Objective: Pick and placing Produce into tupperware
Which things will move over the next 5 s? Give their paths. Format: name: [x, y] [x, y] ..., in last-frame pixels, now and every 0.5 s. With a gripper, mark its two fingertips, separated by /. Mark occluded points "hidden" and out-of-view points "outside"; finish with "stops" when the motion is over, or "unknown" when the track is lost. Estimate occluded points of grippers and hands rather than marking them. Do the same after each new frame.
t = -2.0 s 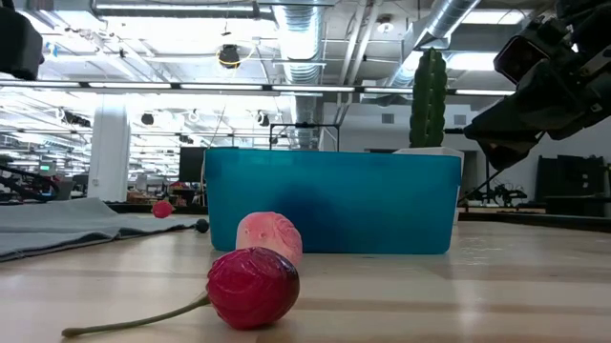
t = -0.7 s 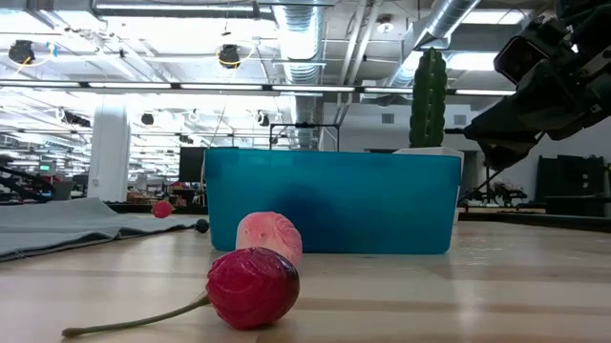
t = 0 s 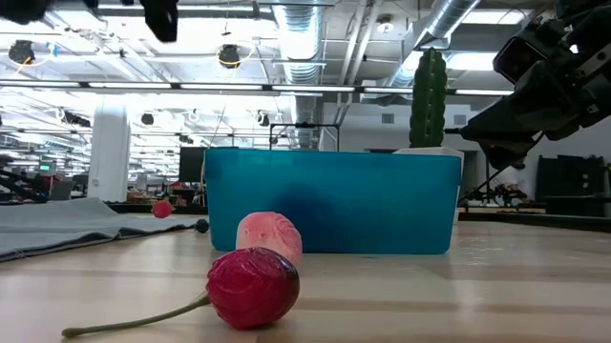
pink toy fruit: hidden [199, 84] [204, 42] [165, 13] [166, 34] [199, 48] [248, 81] [283, 144] hidden hidden hidden
robot's left gripper: outside [202, 90]/[204, 75] [210, 45]/[207, 30] [174, 21]/[165, 6] [175, 54]/[171, 42] [200, 41]/[195, 27] [265, 88]/[266, 75] [288, 148]/[293, 134] [307, 79]/[308, 47] [253, 25]/outside outside
robot's right gripper: [471, 125]/[462, 134] [469, 123]/[461, 132] [469, 124]/[461, 132] [472, 132]/[464, 140] [464, 133]/[457, 141] [449, 140]/[444, 146] [450, 141]/[445, 147] [455, 138]/[449, 145] [452, 110]/[445, 118] [424, 34]/[410, 49] [323, 30]/[306, 71]

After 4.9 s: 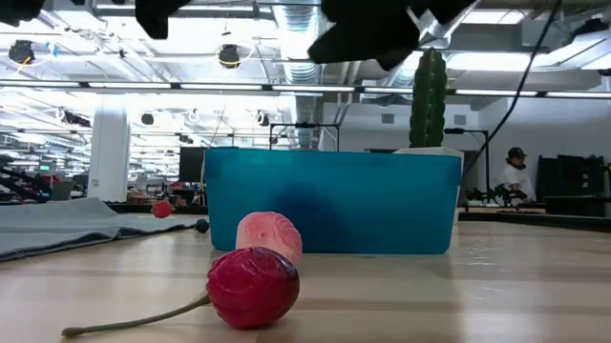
red cherry with stem: [252, 289] [252, 289] [252, 289] [252, 289] [252, 289] [252, 289] [252, 289] [254, 299] [289, 272] [333, 236] [350, 145]
robot's left gripper: outside outside outside outside outside [207, 4]/outside [206, 9]/outside stops
robot's right gripper: [335, 15]/[318, 57] [319, 79]/[301, 120] outside/[299, 62] [279, 68]/[259, 149] [264, 115]/[241, 202] [264, 174]/[255, 218] [288, 212]/[272, 240] [242, 297]/[237, 319] [264, 320]/[260, 323] [295, 213]/[287, 223] [282, 32]/[278, 40]

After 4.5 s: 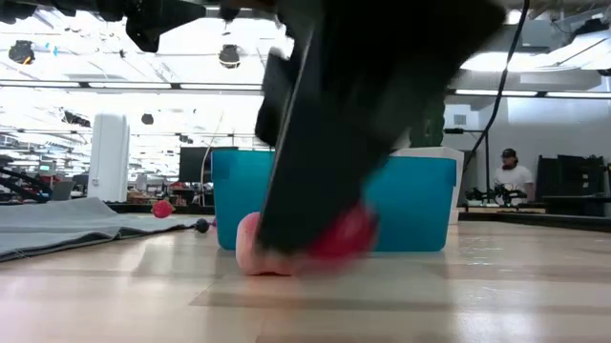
red cherry with stem: [333, 236] [350, 145] [367, 53] [416, 8] [472, 6] [518, 12] [512, 60] [497, 67] [478, 73] [453, 100] [390, 123]
robot's left gripper: [206, 9]/outside [206, 13]/outside [206, 12]/outside [206, 11]/outside outside outside [189, 2]/outside [188, 29]/[186, 11] [187, 36]/[186, 16] stops
robot's right gripper: [295, 213]/[287, 223] [282, 32]/[278, 40] [331, 49]/[329, 54] [406, 4]/[403, 10] [463, 19]/[459, 24] [518, 0]/[513, 6] [497, 79]/[497, 85] [486, 49]/[485, 54] [475, 72]/[474, 76] [450, 90]/[448, 94] [377, 116]/[376, 119]

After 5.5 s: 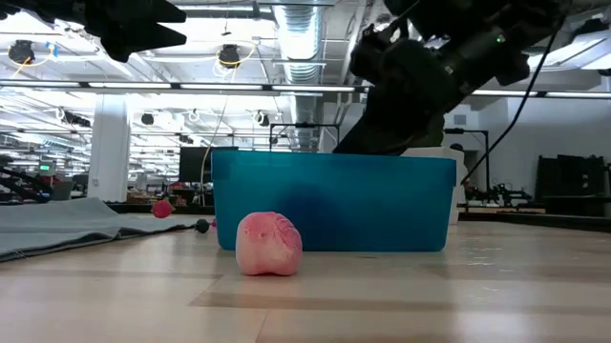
robot's left gripper: [187, 38]/[186, 19] [186, 39]/[186, 20] [186, 47]/[186, 29] [194, 47]/[193, 27] [194, 48]/[192, 30] [194, 69]/[196, 54] [184, 126]/[185, 107] [177, 154]/[180, 137] [181, 185]/[181, 175] [197, 212]/[197, 209] [201, 223]/[202, 223]
robot's right gripper: [332, 160]/[332, 165] [362, 94]/[358, 106] outside outside [494, 29]/[481, 43] [484, 49]/[471, 60] [465, 90]/[455, 101] [455, 95]/[447, 104] [459, 95]/[447, 106] [449, 103]/[438, 113] [450, 104]/[439, 115]

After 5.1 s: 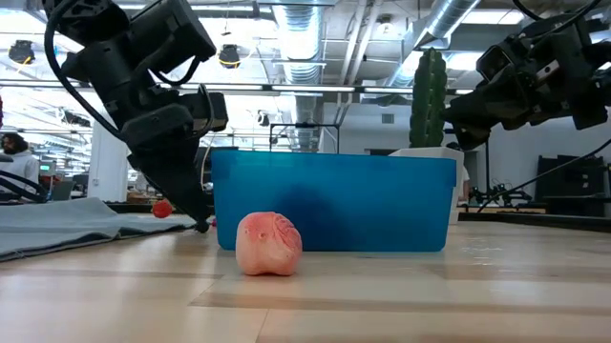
small dark berry: [201, 226] [201, 226] [201, 226] [205, 204] [201, 132] [189, 49] [159, 34] [167, 63] [162, 50] [146, 146] [132, 223]
robot's left gripper: [205, 221]/[207, 220] [207, 223]/[209, 224] [207, 223]/[208, 224] [201, 217]/[200, 217] [216, 124]/[215, 122] [184, 29]/[182, 24] [161, 35]/[158, 28] [166, 65]/[166, 58] [162, 53]/[160, 46] [166, 53]/[164, 47] [179, 98]/[179, 92]

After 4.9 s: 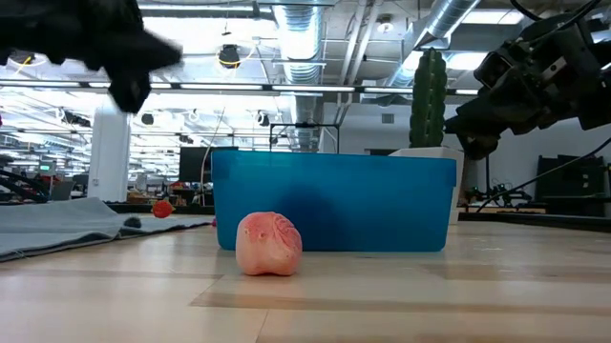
small dark berry: [133, 223] [128, 223] [123, 223] [125, 223] [115, 222] stops
robot's left gripper: [185, 61]/[183, 54] [152, 154]/[153, 135] [128, 190]/[132, 177] [134, 218]/[135, 215] [125, 221]/[125, 221] [119, 203]/[120, 204] [117, 207]/[117, 208] [117, 208]/[118, 210] [118, 208]/[119, 210] [121, 218]/[121, 219] [117, 219]/[118, 221]

